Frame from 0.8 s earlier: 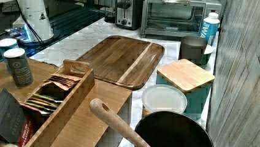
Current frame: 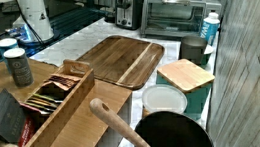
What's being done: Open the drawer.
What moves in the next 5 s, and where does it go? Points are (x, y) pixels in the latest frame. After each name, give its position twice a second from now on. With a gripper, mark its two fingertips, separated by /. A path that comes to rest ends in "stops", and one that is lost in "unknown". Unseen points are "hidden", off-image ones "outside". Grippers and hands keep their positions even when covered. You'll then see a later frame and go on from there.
wooden drawer with black handle: (58, 97) (58, 97) (58, 97) (58, 97) (58, 97) (58, 97) (58, 97) (58, 97) (58, 97) (59, 96) (64, 91)
robot gripper: outside (115, 21)/(128, 17) (97, 32)/(113, 28) (81, 45)/(99, 40) (86, 52)/(103, 48) (81, 63)/(100, 59) (78, 71)/(98, 67) (76, 77)/(96, 74) (76, 81)/(96, 77) (79, 79)/(101, 75) (88, 75)/(110, 71)

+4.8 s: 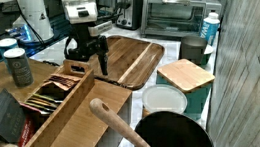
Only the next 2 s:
wooden drawer with black handle: (59, 95) (72, 84) (82, 76) (87, 71) (92, 67)
robot gripper: (83, 79)/(105, 75) (95, 68)/(116, 65) (105, 61)/(123, 57) (109, 56)/(125, 53) (113, 52)/(126, 50)

